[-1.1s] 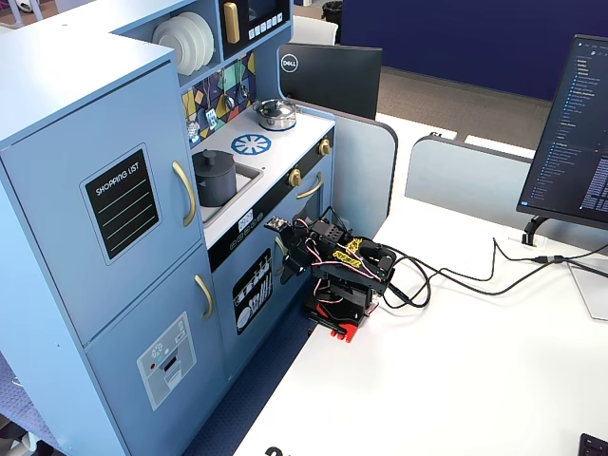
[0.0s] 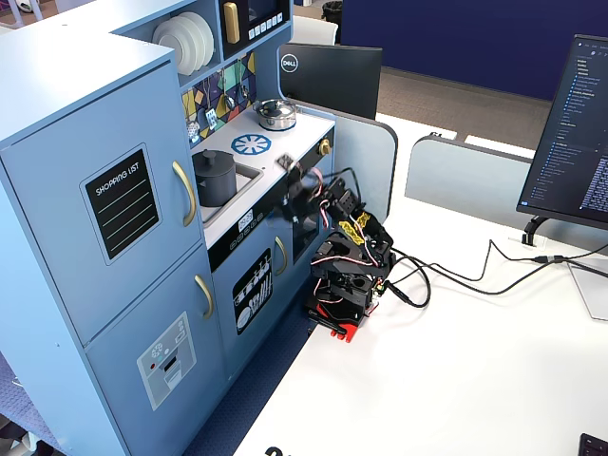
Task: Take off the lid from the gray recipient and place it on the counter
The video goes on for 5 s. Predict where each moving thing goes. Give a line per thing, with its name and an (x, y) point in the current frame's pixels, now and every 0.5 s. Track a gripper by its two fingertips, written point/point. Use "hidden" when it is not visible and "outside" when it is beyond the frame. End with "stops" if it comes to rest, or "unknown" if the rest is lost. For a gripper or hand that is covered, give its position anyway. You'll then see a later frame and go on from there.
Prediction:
gray pot lid: (213, 162) (213, 162) (213, 162) (213, 163) (212, 162) (215, 149) (240, 131) (261, 135) (268, 150) (267, 156) (267, 156)
black robot gripper: (265, 218)/(268, 215) (228, 161)/(243, 150) (211, 163)/(226, 151) (203, 167)/(217, 157) (199, 164)/(207, 157) (203, 148)/(207, 144) (231, 129)/(236, 125) (253, 131)/(258, 128) (260, 145)/(265, 142) (259, 158)/(265, 155) (262, 186)/(267, 183)

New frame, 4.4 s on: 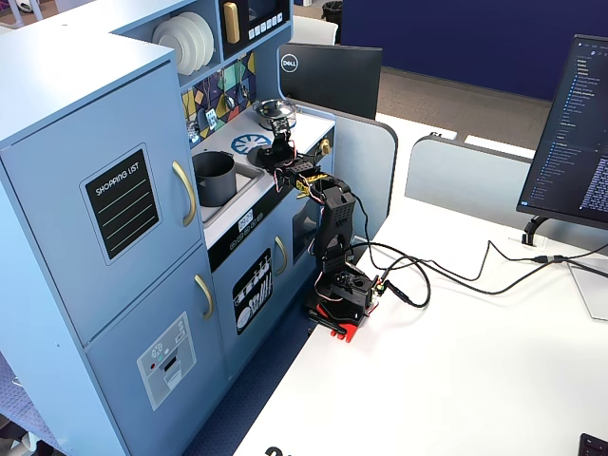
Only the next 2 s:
black robot gripper: (258, 153)/(265, 149) (262, 181)/(267, 177) (265, 208)/(269, 205) (274, 254)/(277, 253) (280, 273)/(283, 272)

